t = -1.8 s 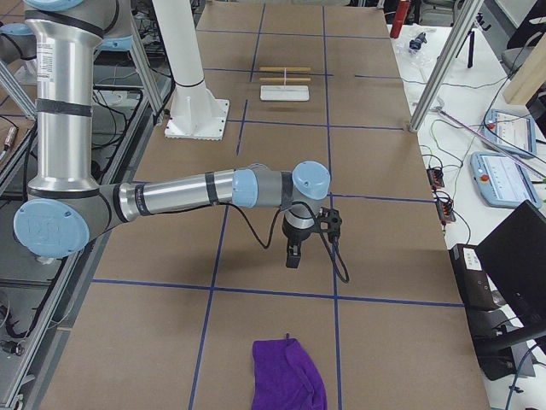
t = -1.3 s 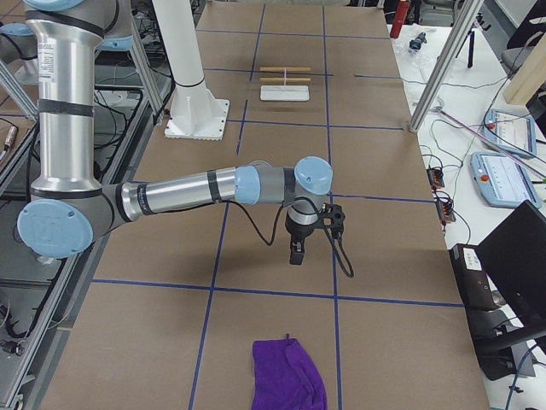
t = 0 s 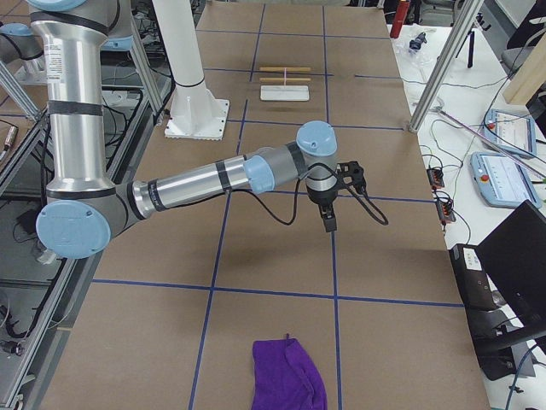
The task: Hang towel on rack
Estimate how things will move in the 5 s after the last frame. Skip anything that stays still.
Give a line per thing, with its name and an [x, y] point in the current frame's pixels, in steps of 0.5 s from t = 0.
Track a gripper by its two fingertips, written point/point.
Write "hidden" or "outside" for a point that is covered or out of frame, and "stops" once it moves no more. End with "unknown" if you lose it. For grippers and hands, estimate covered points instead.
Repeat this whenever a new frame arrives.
purple towel: [288, 378] [288, 378] [288, 378] [288, 378] [288, 378] [288, 378] [288, 378] [292, 379] [298, 372] [317, 266] [330, 203]
robot's left gripper: outside outside outside outside outside outside outside outside outside outside outside/[321, 2]
robot's right gripper: [322, 204]/[329, 230] [297, 251]/[305, 277] [271, 287]/[279, 309] [260, 331]/[270, 353] [260, 350]/[270, 371] [252, 357]/[260, 378] [251, 360]/[256, 379] [257, 368]/[258, 368] [283, 346]/[284, 347] [329, 246]/[329, 247] [337, 159]/[337, 159]

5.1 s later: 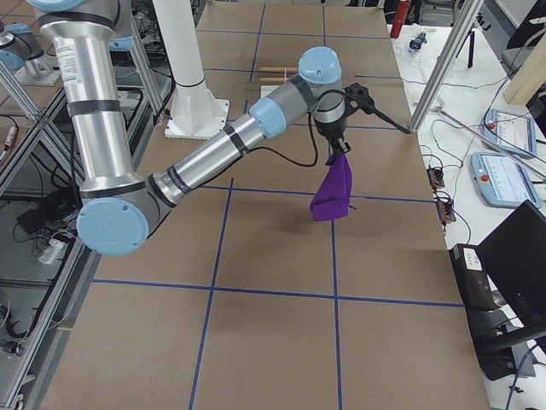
purple towel: [333, 191] [328, 141] [306, 114] [300, 104] [301, 98] [302, 96] [302, 97] [295, 93] [291, 89] [292, 86] [293, 83]
robot's left gripper: [328, 0]/[322, 4] [329, 24]/[329, 24] [323, 54]/[329, 54] [310, 71]/[318, 72] [304, 76]/[312, 76] [307, 77]/[308, 77] [305, 74]/[306, 74] [299, 67]/[299, 67] [292, 61]/[292, 61] [293, 59]/[293, 59] [302, 49]/[299, 53]
robot's right gripper: [337, 148]/[337, 149] [327, 107]/[327, 107] [310, 81]/[311, 82] [303, 65]/[304, 65] [302, 63]/[302, 63] [301, 62]/[301, 63] [291, 70]/[296, 78] [294, 95]/[302, 110] [304, 137]/[314, 149] [307, 154]/[318, 168] [303, 183]/[311, 199]

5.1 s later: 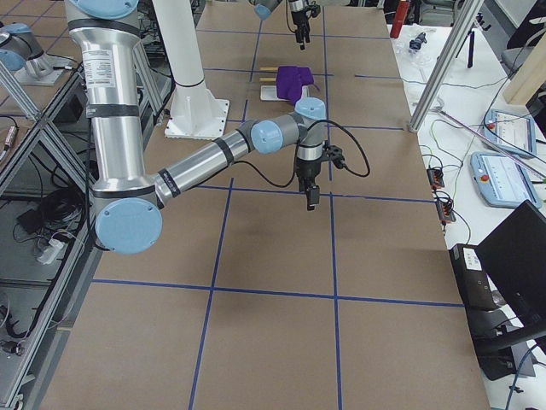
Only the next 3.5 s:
robot's left gripper: [305, 44]/[301, 50] [318, 12]/[311, 21] outside/[309, 0] outside stops
robot's right gripper: [302, 191]/[310, 208] [298, 229]/[304, 253] [284, 257]/[286, 287] [284, 256]/[284, 286] [286, 255]/[286, 285] stops

